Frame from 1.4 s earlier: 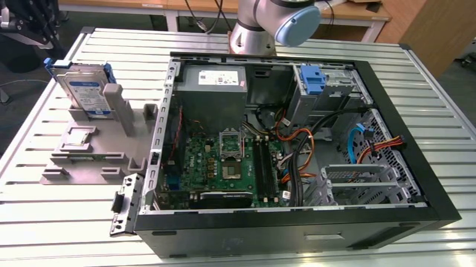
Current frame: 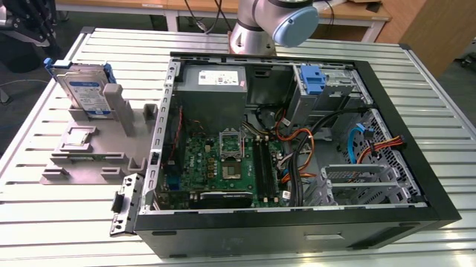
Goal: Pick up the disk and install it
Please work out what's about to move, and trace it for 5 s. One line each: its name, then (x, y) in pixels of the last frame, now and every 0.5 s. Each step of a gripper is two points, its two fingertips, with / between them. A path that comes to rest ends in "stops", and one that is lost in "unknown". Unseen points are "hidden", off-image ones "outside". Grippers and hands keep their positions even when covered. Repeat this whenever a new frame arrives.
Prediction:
gripper: (57, 56)/(57, 56) (57, 56)/(57, 56) (56, 59)/(59, 54) (53, 63)/(61, 51) (53, 68)/(64, 51) (54, 72)/(67, 54) (56, 75)/(68, 57) stops

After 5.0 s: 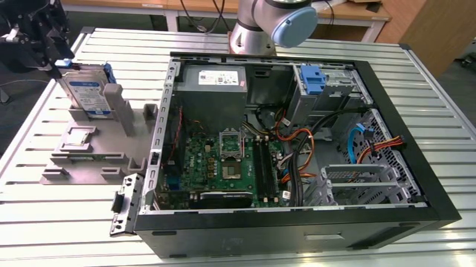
gripper: (58, 78)/(70, 60) (58, 79)/(69, 61) (58, 80)/(70, 62) (59, 80)/(71, 63) (59, 82)/(71, 64) (60, 83)/(71, 66) stops

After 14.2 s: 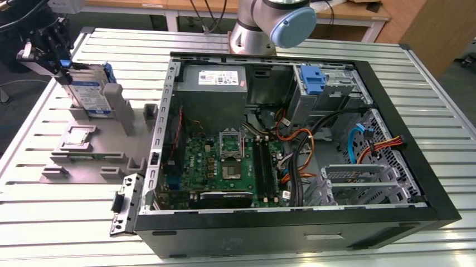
hard disk in blue caddy: (88, 90) (88, 90) (88, 89) (88, 88) (87, 87) (86, 85) (85, 84) (85, 83) stops
gripper: (68, 84)/(73, 75) (68, 84)/(73, 75) (67, 83)/(73, 75) (66, 82)/(72, 73) (66, 80)/(71, 72) (65, 79)/(70, 70) (64, 78)/(69, 70) (63, 77)/(68, 68) stops

